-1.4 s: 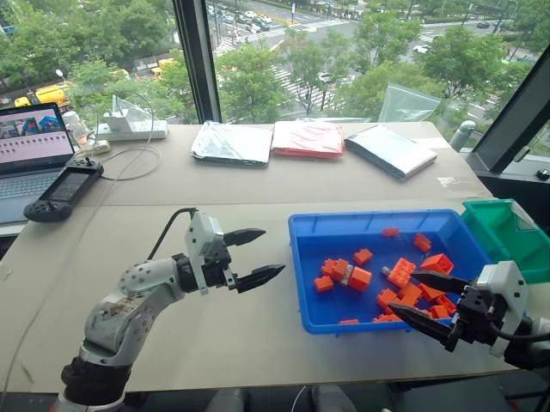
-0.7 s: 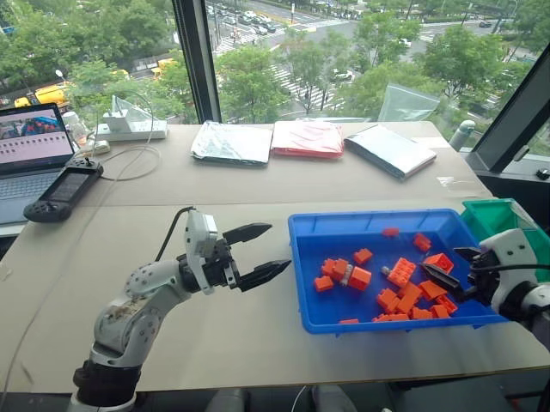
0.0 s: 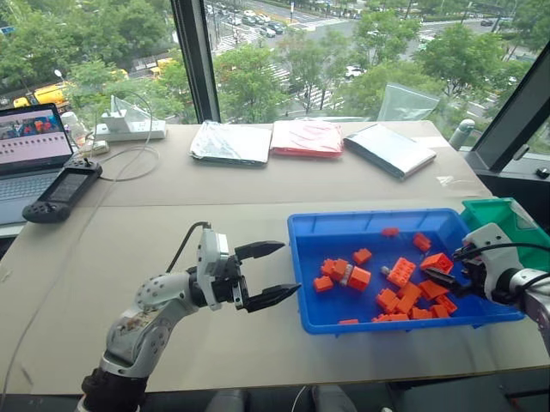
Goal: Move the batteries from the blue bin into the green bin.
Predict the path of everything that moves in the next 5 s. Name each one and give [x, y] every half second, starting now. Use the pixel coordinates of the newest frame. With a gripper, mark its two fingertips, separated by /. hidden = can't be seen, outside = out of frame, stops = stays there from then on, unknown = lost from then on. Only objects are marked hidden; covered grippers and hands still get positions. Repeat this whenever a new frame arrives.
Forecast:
gray battery: hidden hidden [434, 270] [432, 269] [434, 271] [438, 273] [439, 272] [441, 272] [455, 262] [510, 215] [520, 211]
large red brick: [437, 265] [441, 256] [445, 247] [443, 241] stops
long red brick: [432, 289] [434, 289] [435, 289] [434, 287] [434, 287] [439, 288] [449, 290] [453, 298] stops
left gripper: [285, 244]/[302, 284] [284, 246]/[301, 286] [282, 247]/[299, 287] [281, 247]/[299, 286] [279, 245]/[297, 284] [278, 244]/[297, 283] [278, 244]/[297, 282] [278, 244]/[297, 282] [278, 244]/[298, 281] [280, 243]/[300, 281] [279, 234]/[302, 269]
right gripper: [454, 253]/[422, 270] [448, 244]/[425, 254] [442, 235]/[428, 239] [453, 242]/[429, 252] [441, 261]/[415, 272] [428, 270]/[413, 274] [441, 264]/[423, 272] [436, 265]/[427, 271] [446, 255]/[443, 261] [502, 211]/[497, 216] [513, 207]/[507, 212]

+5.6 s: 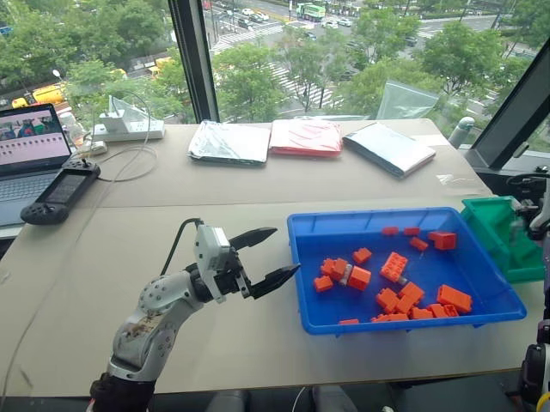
left gripper: [278, 228]/[301, 264] [284, 225]/[306, 264] [291, 230]/[312, 270] [298, 232]/[316, 274] [304, 233]/[321, 277] [303, 236]/[319, 279] stops
right gripper: [513, 201]/[510, 225] [486, 179]/[492, 203] [454, 201]/[449, 219] [429, 226]/[413, 245] [405, 251]/[376, 270] [407, 252]/[381, 273] [407, 249]/[384, 271] [408, 249]/[385, 271] [418, 248]/[393, 270] [415, 262]/[393, 286] [408, 267]/[390, 284]

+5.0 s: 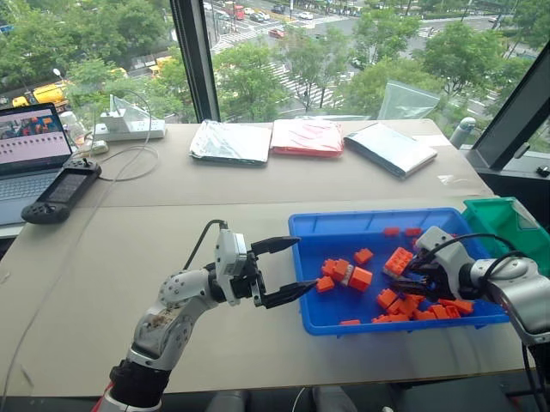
gray battery: [395, 276] [400, 275] [447, 246] [512, 216] [530, 222] [521, 212] hidden hidden hidden hidden hidden
square red brick: [360, 279] [360, 279] [360, 279] [360, 279] [360, 279] [360, 279] [360, 279] [361, 279] [368, 272] [404, 240] [415, 242]
right gripper: [408, 267]/[390, 284] [405, 269]/[394, 276] [442, 238]/[437, 248] [506, 209]/[496, 220] [522, 216]/[516, 226] [480, 210]/[478, 239] [366, 257]/[351, 293] [367, 261]/[353, 292] [373, 261]/[362, 277] [405, 232]/[391, 250] [378, 242]/[366, 267]

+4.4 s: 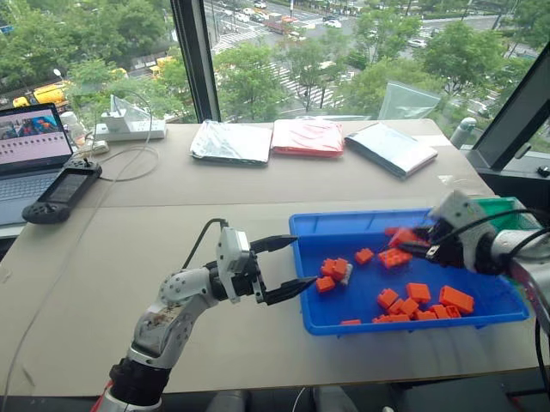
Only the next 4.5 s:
gray battery: [346, 275] [346, 275] [346, 275] [359, 265] [390, 239] [449, 190] [477, 208] [504, 226] hidden hidden
square red brick: [402, 239] [413, 242] [424, 244] stops
right gripper: [411, 230]/[396, 246] [384, 240]/[371, 263] [356, 251]/[346, 280] [361, 249]/[349, 277] [396, 228]/[378, 250] [447, 188]/[437, 196] [477, 190]/[469, 206] [507, 193]/[501, 216] [415, 221]/[396, 247] [403, 234]/[379, 260]

